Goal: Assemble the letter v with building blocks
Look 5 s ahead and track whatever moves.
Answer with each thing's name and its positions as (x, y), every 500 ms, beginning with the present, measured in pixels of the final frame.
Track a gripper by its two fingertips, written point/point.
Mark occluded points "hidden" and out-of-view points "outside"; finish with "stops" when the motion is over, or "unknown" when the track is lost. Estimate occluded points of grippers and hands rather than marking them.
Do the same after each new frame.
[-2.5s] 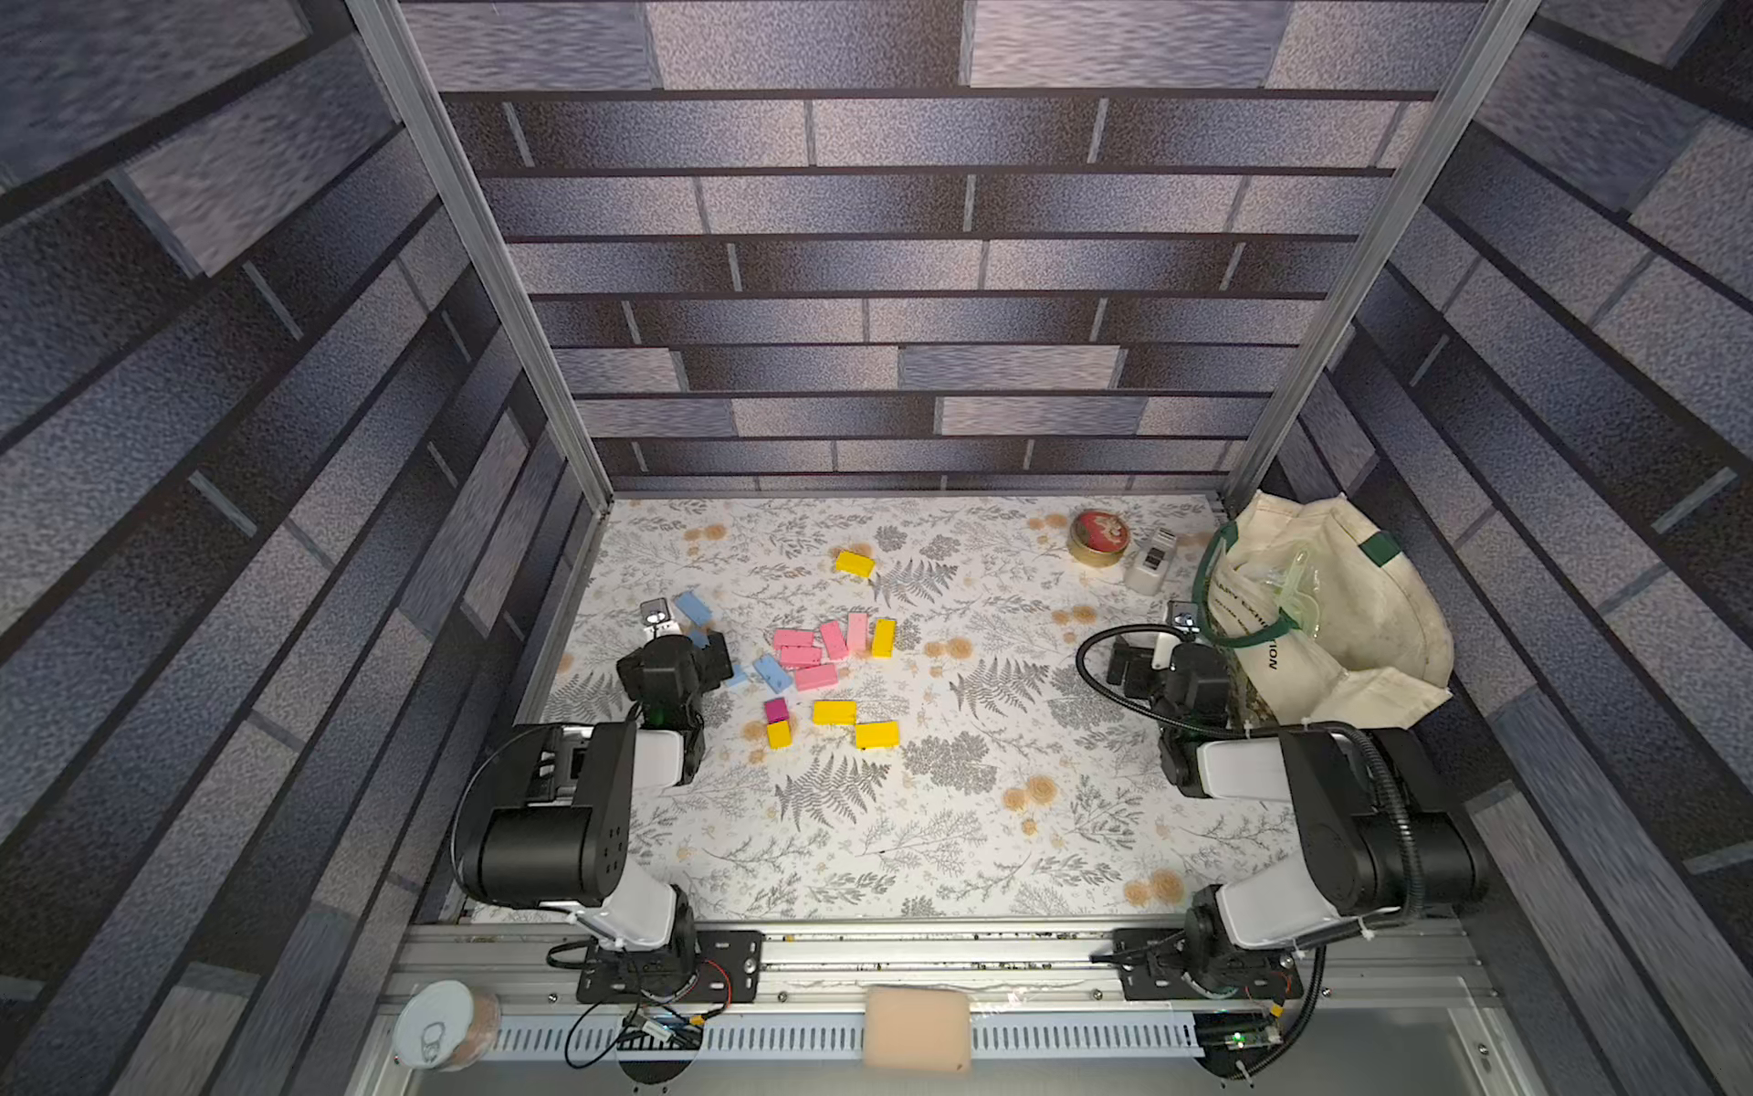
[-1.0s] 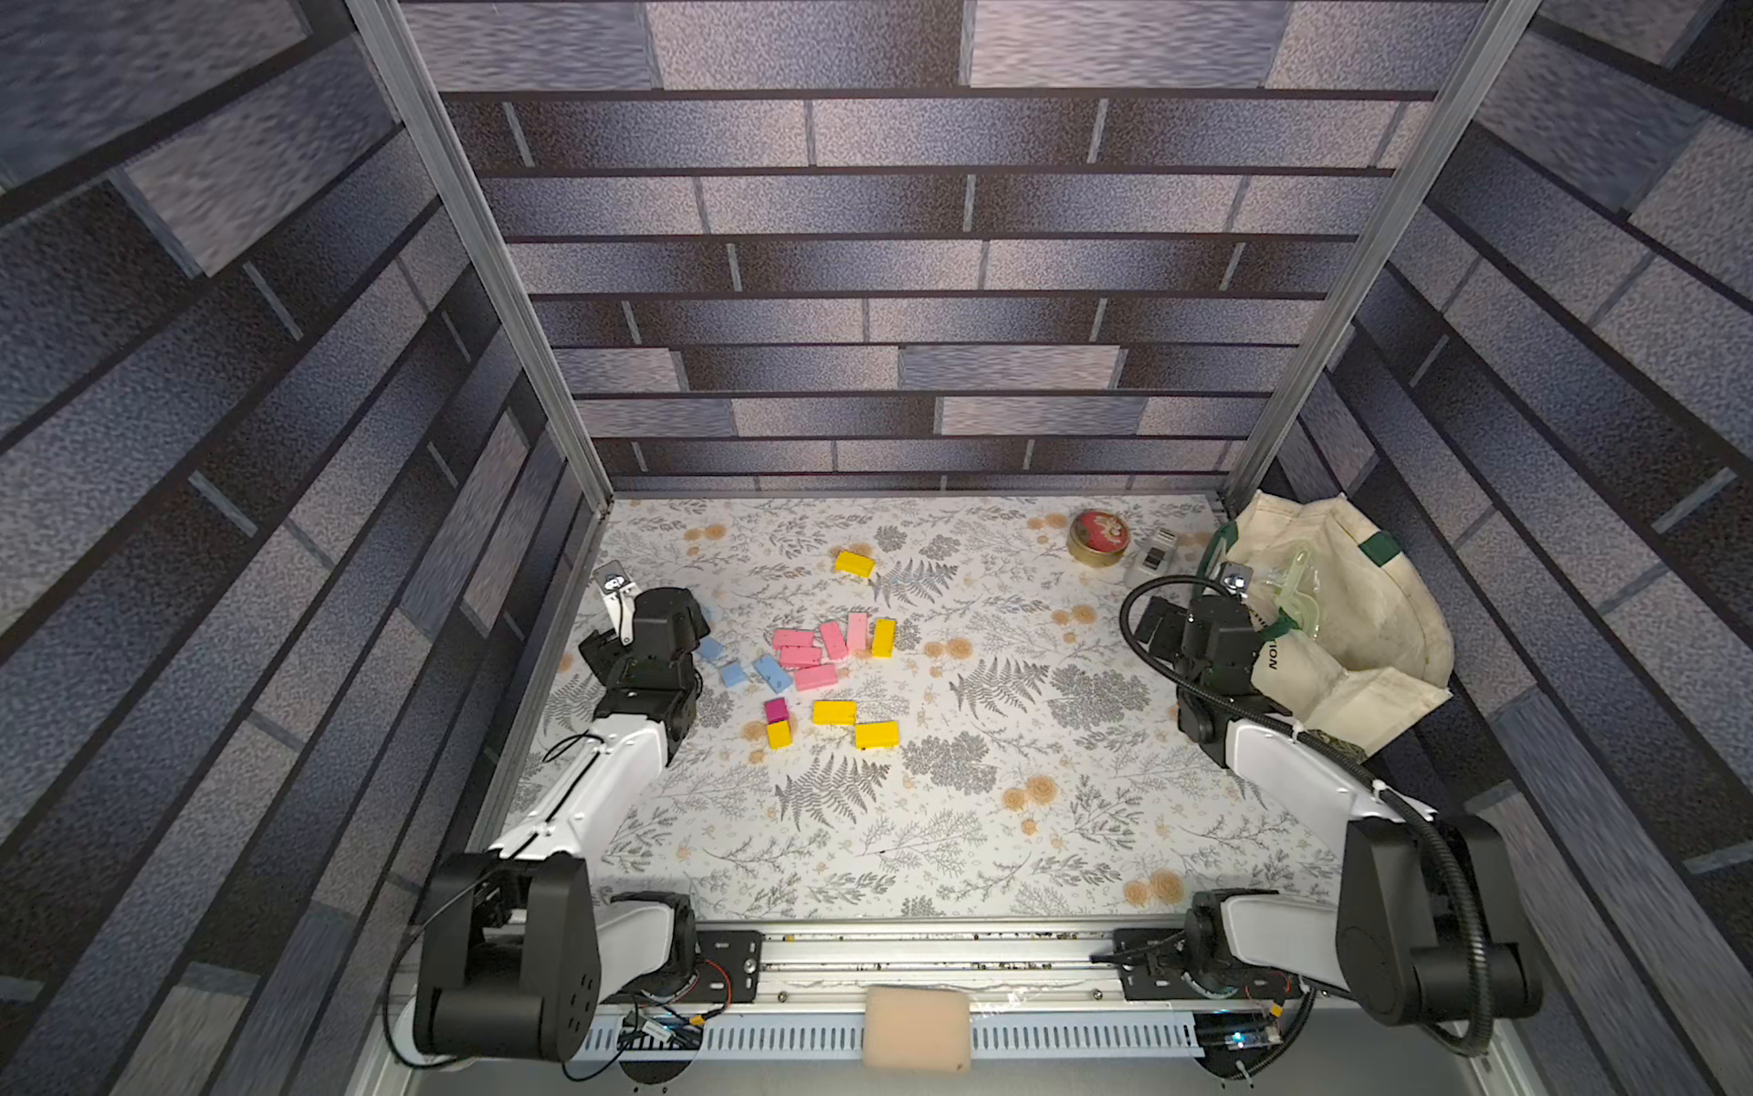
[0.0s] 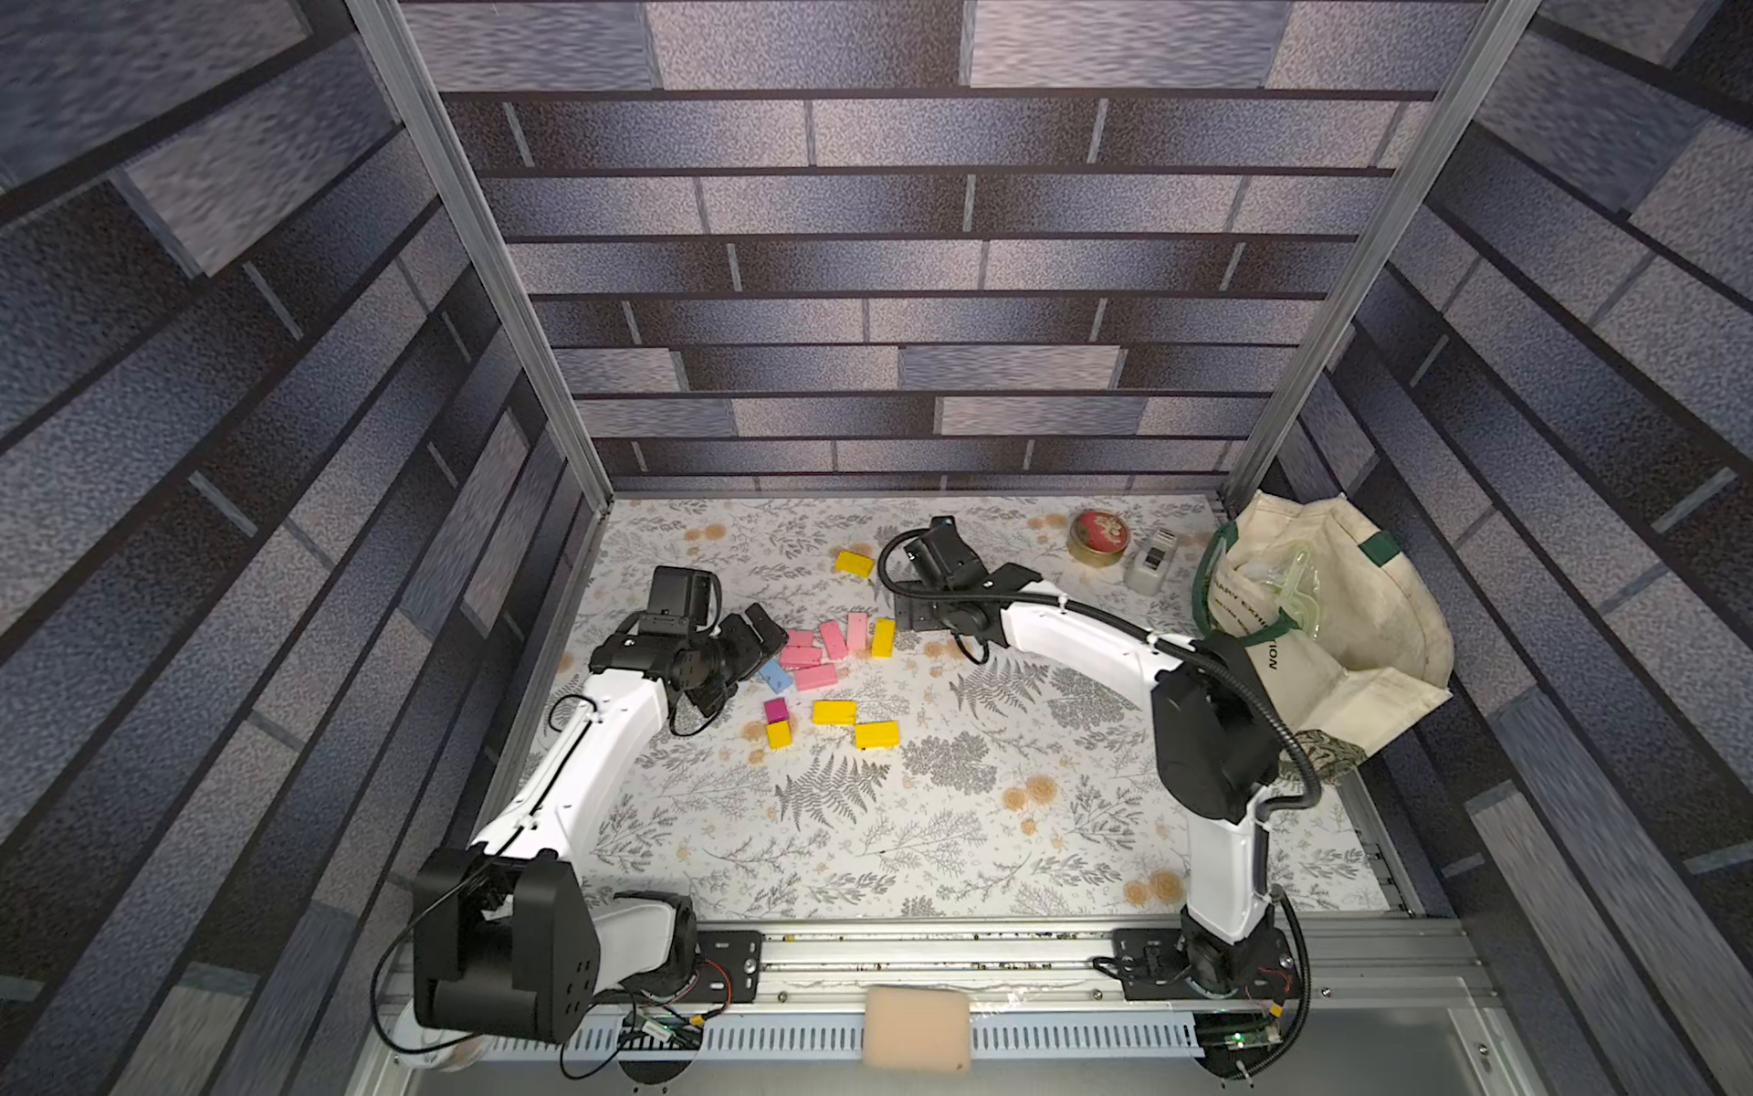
yellow rectangular block: (882, 636) (882, 636) (896, 645) (920, 660) hidden (937, 616) (937, 619) (952, 604) (952, 587) (939, 586) (931, 584)
robot's left gripper: (737, 683)/(785, 636) (732, 684)/(776, 635) (740, 684)/(783, 636) (753, 688)/(801, 644) (790, 641)/(836, 598) (780, 640)/(824, 597) (781, 644)/(825, 601) stops
robot's right gripper: (905, 602)/(964, 599) (874, 630)/(918, 628) (871, 632)/(902, 631) (907, 658)/(923, 651) (933, 625)/(948, 616) (925, 606)/(938, 597) (921, 612)/(935, 603) (939, 599)/(953, 592) (931, 572)/(947, 565) (918, 580)/(935, 574) (909, 580)/(933, 571)

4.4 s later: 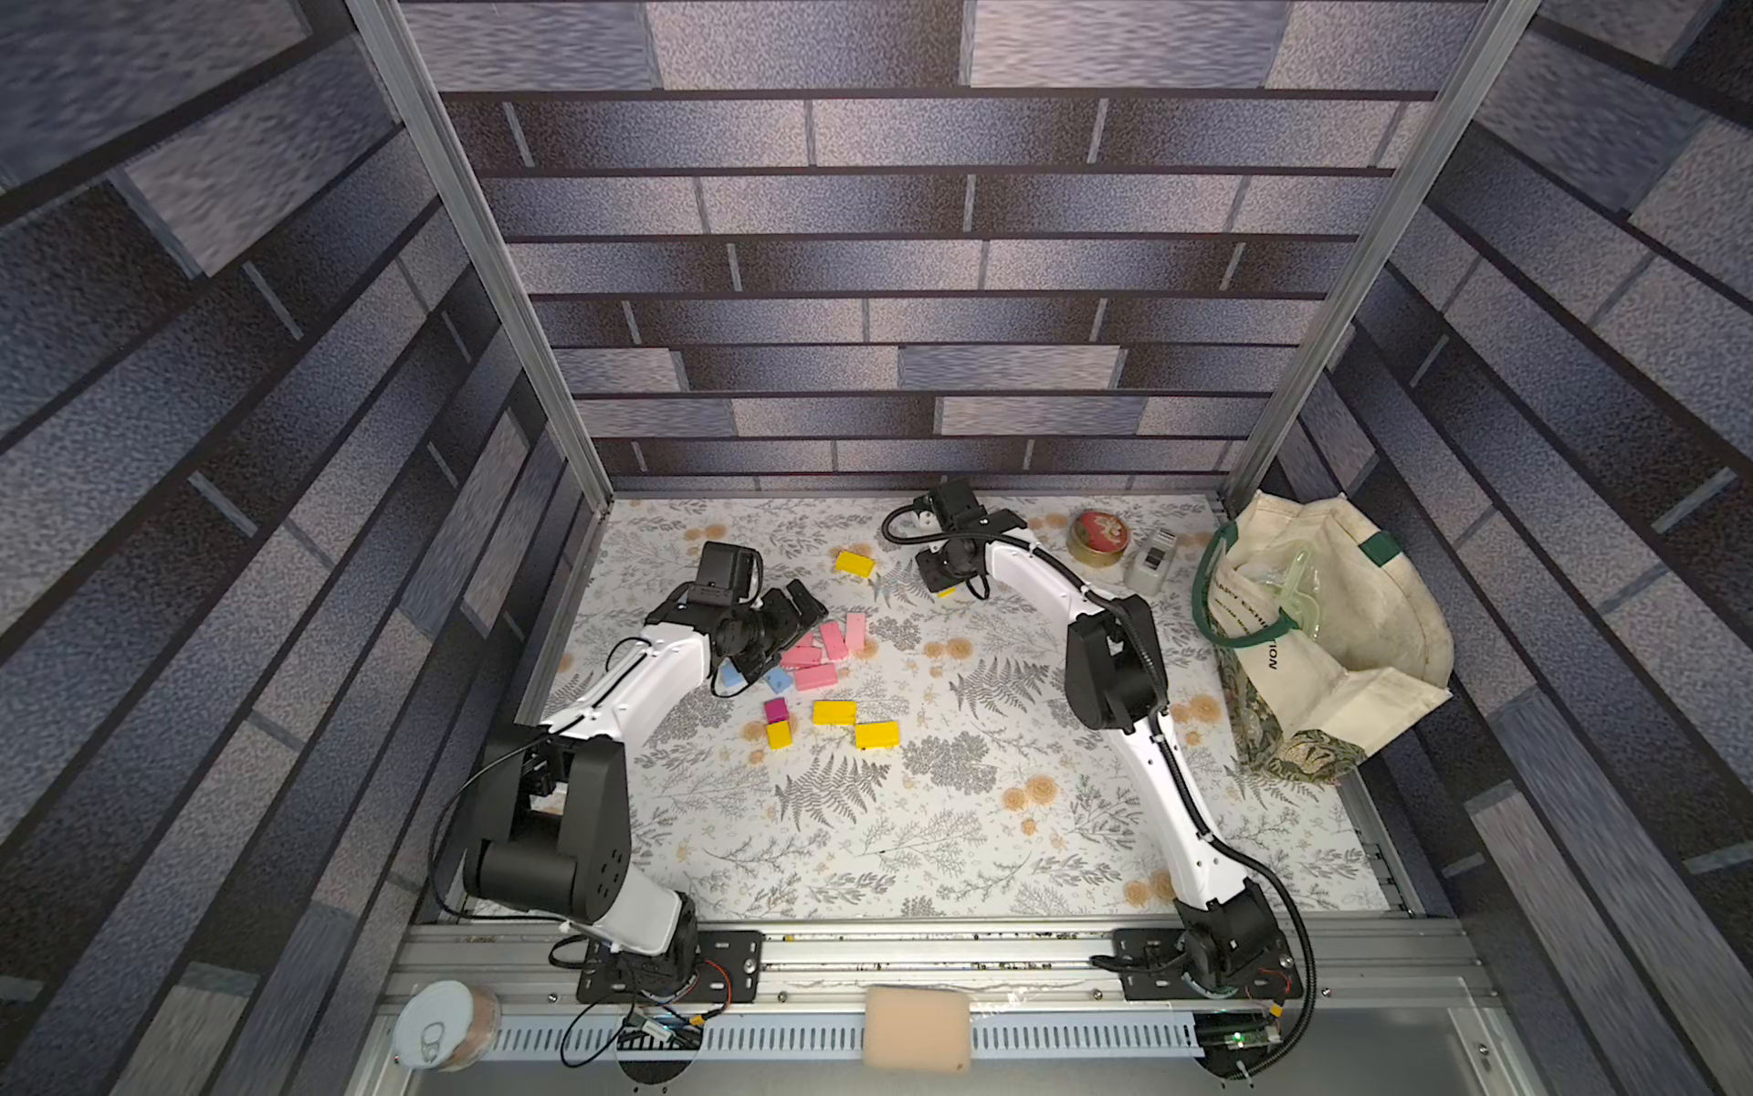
robot's left gripper: (781, 654)/(826, 612) (782, 655)/(827, 613) (770, 628)/(820, 586) (759, 586)/(801, 542) (820, 529)/(858, 489) (849, 544)/(883, 507) (850, 565)/(891, 545) (833, 584)/(882, 569) (840, 576)/(879, 551) (853, 578)/(883, 561) (858, 582)/(876, 576)
robot's right gripper: (922, 578)/(938, 572) (911, 580)/(932, 572) (904, 565)/(950, 548) (892, 577)/(945, 559) (931, 593)/(988, 579) (957, 605)/(1015, 595) (959, 604)/(1018, 593) (965, 615)/(1023, 606) (969, 613)/(1027, 604) (977, 622)/(1036, 614) (986, 616)/(1047, 609)

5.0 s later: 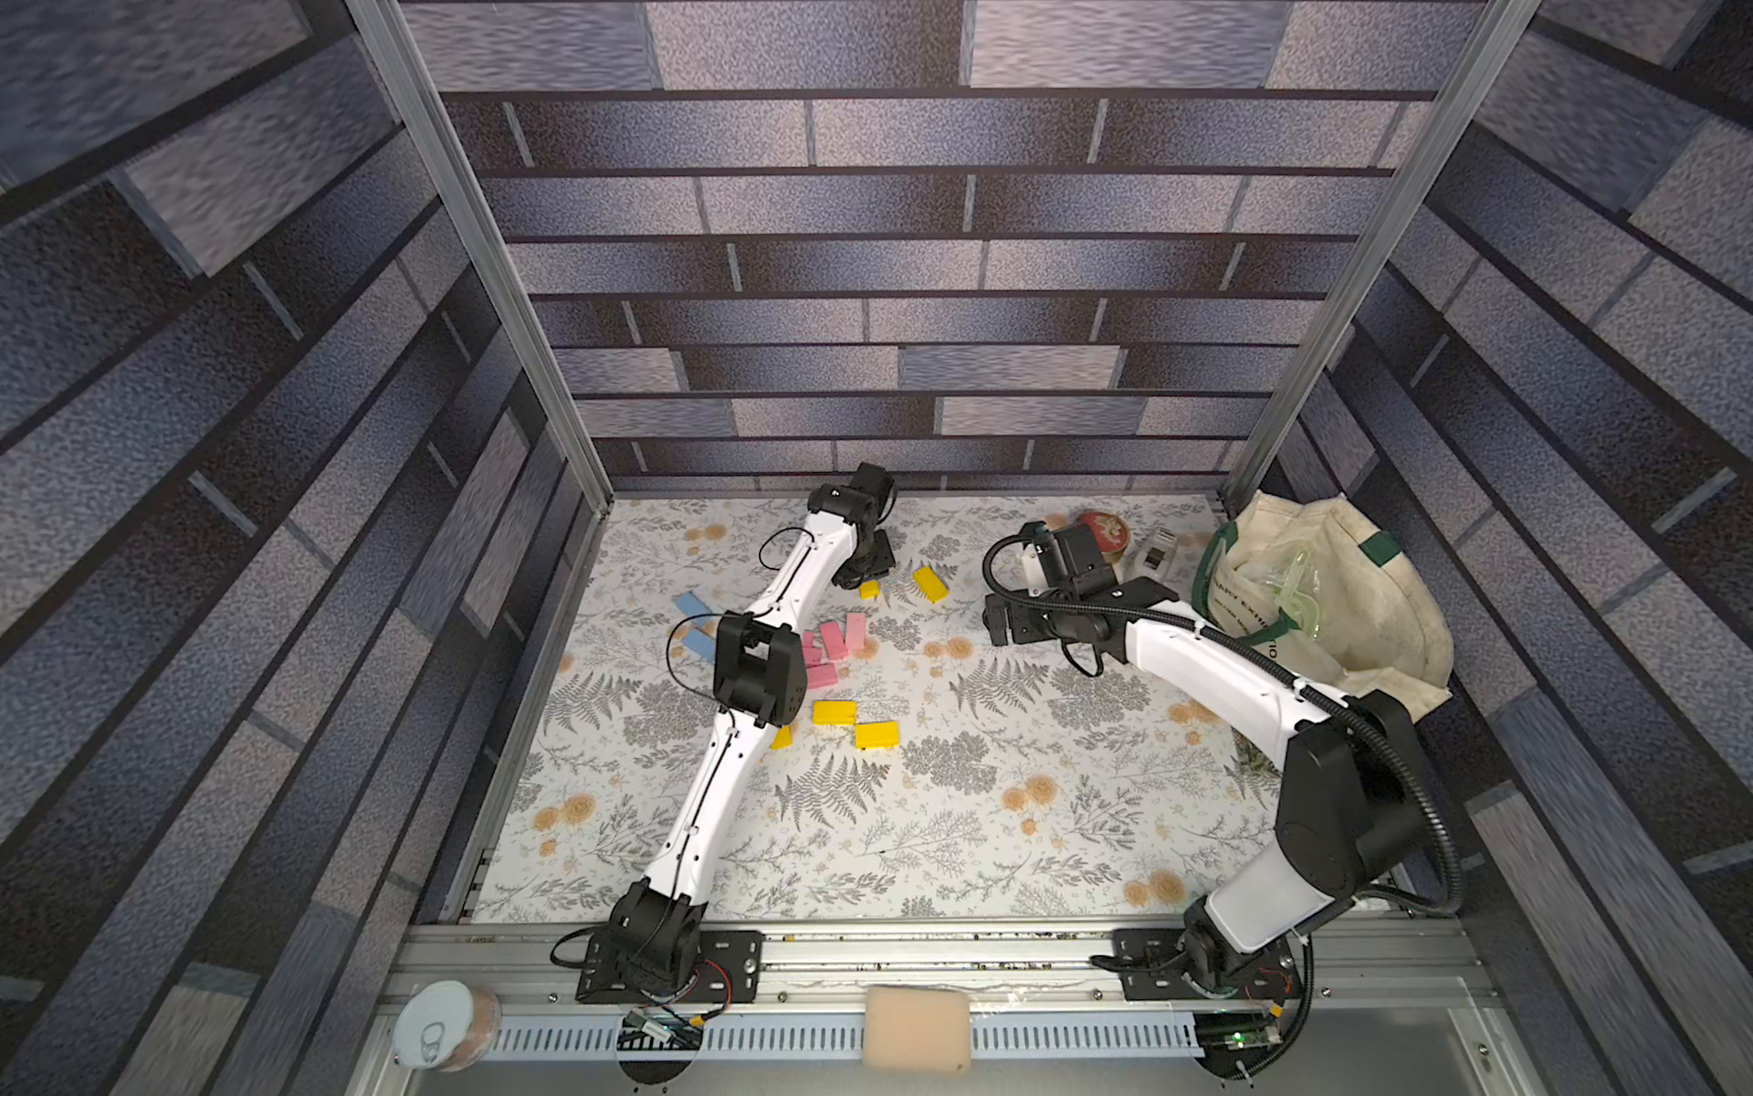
yellow rectangular block: (868, 581) (905, 612) (945, 640) hidden hidden hidden hidden hidden hidden hidden hidden
robot's left gripper: (858, 582)/(876, 577) (891, 611)/(909, 606) (937, 647)/(956, 636) (910, 631)/(957, 606) (805, 595)/(849, 550) (810, 623)/(849, 579) (811, 628)/(847, 583) stops
robot's right gripper: (987, 616)/(1047, 609) (996, 605)/(1058, 598) (1023, 622)/(1087, 619) (1024, 653)/(1085, 654) (953, 646)/(1001, 648) (950, 657)/(987, 656) (959, 650)/(974, 646) (966, 628)/(979, 621) (960, 627)/(973, 620) (947, 619)/(961, 612) (946, 618)/(959, 611)

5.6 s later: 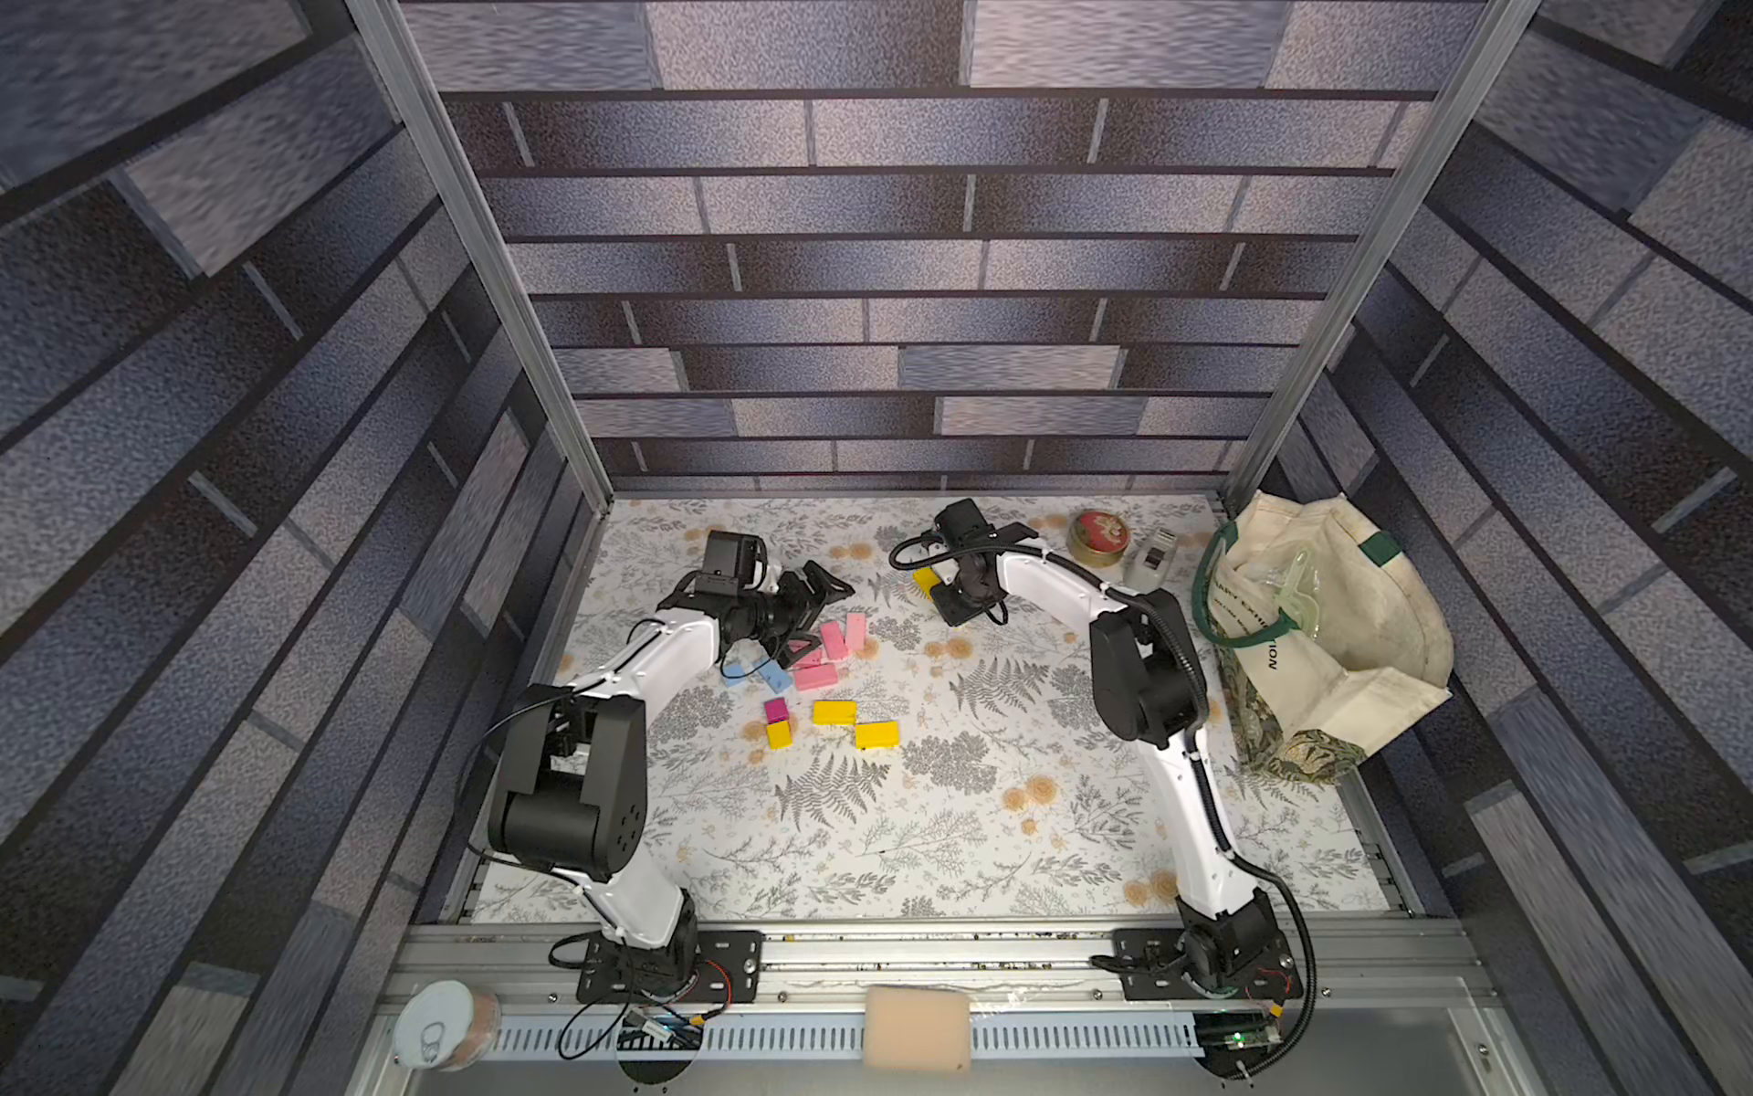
small yellow cube: (778, 734) (778, 734) (778, 734) (778, 734) (778, 734) (778, 734) (778, 734) (778, 734) (778, 734) (776, 736) (816, 719)
robot's left gripper: (820, 639)/(852, 590) (821, 639)/(852, 591) (821, 639)/(852, 591) (821, 639)/(852, 591) (821, 639)/(852, 591) (821, 639)/(852, 591) (806, 648)/(844, 601) (741, 703)/(798, 665) (749, 740)/(805, 726) (759, 746)/(794, 732) (813, 687)/(833, 680)
robot's right gripper: (944, 616)/(957, 609) (943, 616)/(956, 609) (943, 615)/(956, 609) (941, 616)/(956, 608) (939, 617)/(956, 609) (938, 618)/(959, 607) (923, 609)/(972, 586) (938, 567)/(995, 548) (963, 627)/(1021, 610) (965, 624)/(1024, 607) (987, 605)/(1047, 596)

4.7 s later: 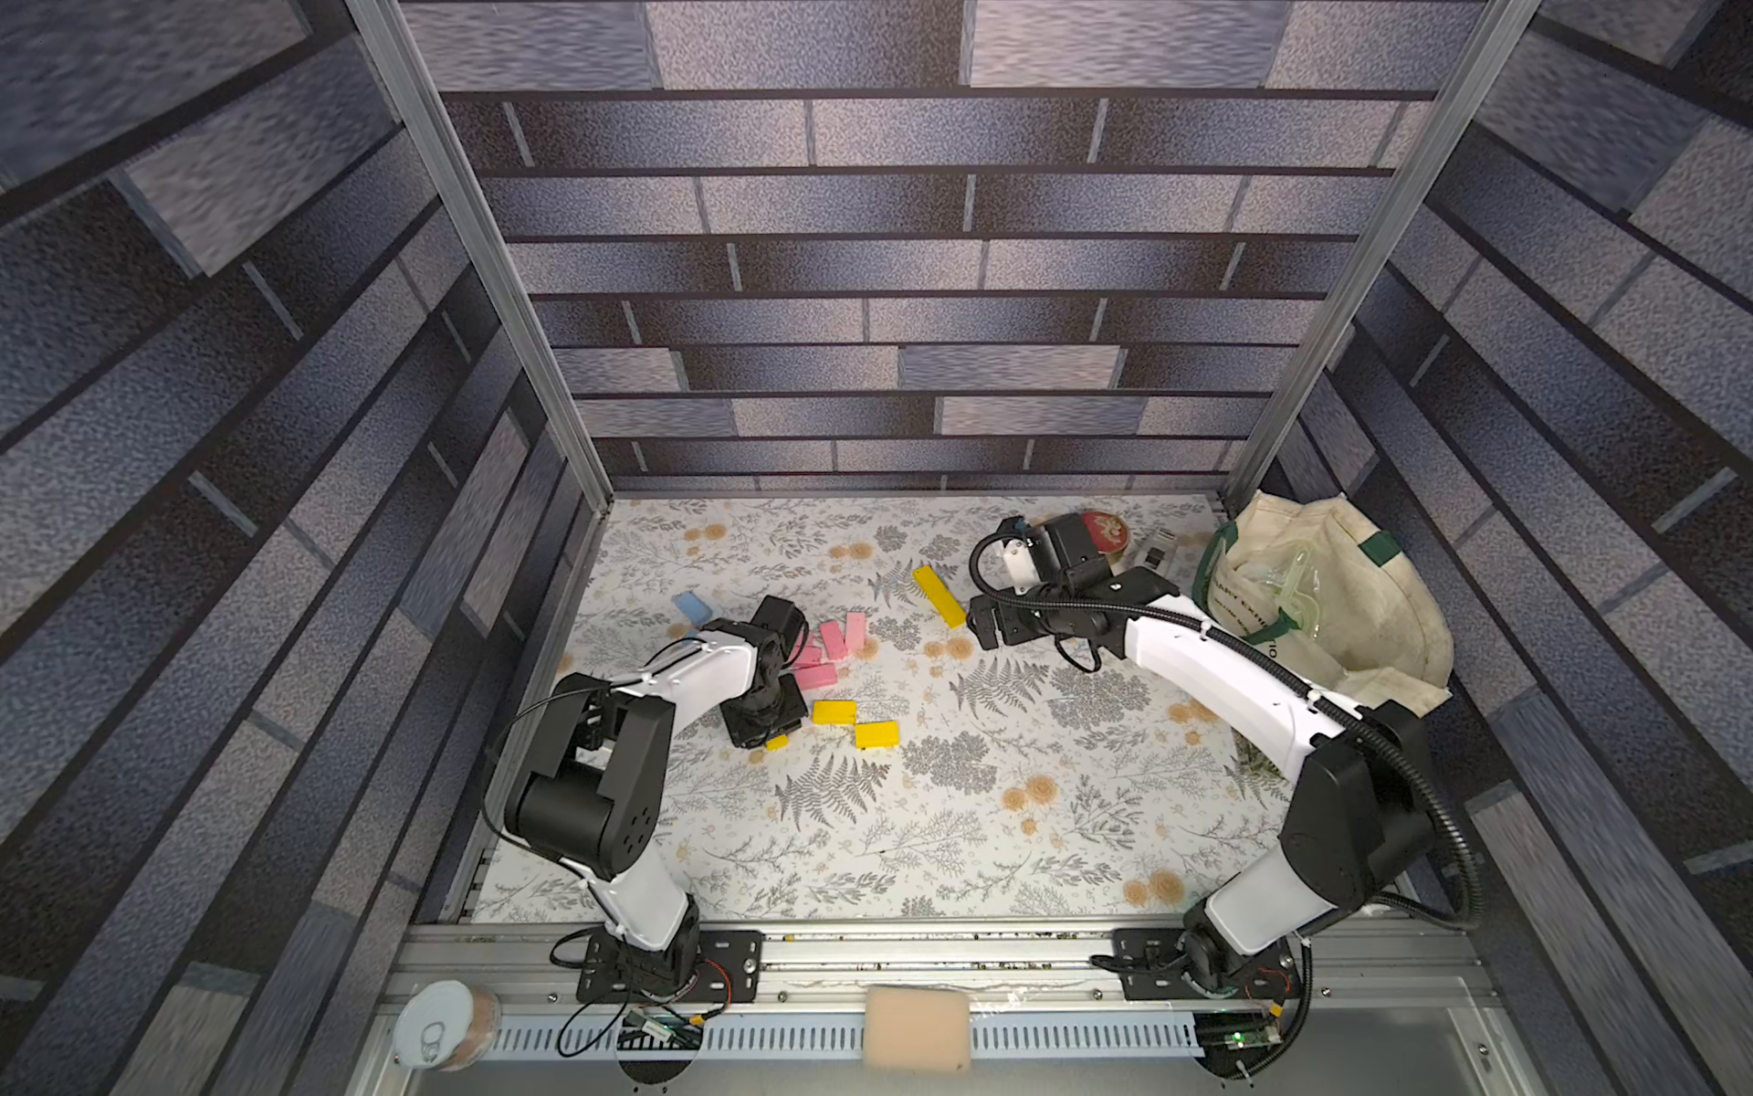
small yellow cube: (775, 737) (843, 708) (910, 678) (950, 660) (950, 660) (950, 660) hidden hidden hidden hidden hidden
robot's left gripper: (766, 742)/(786, 733) (863, 645)/(883, 639) (929, 655)/(951, 649) (849, 595)/(907, 566) (738, 646)/(789, 604) (747, 656)/(792, 612) (755, 657)/(797, 612) (760, 659)/(798, 611) (770, 673)/(804, 621) stops
robot's right gripper: (966, 622)/(1025, 606) (1016, 599)/(1078, 598) (1031, 627)/(1093, 631) (1028, 639)/(1081, 642) (941, 654)/(981, 653) (938, 657)/(969, 655) (942, 658)/(959, 655) (981, 657)/(996, 650) (976, 645)/(989, 637) stops

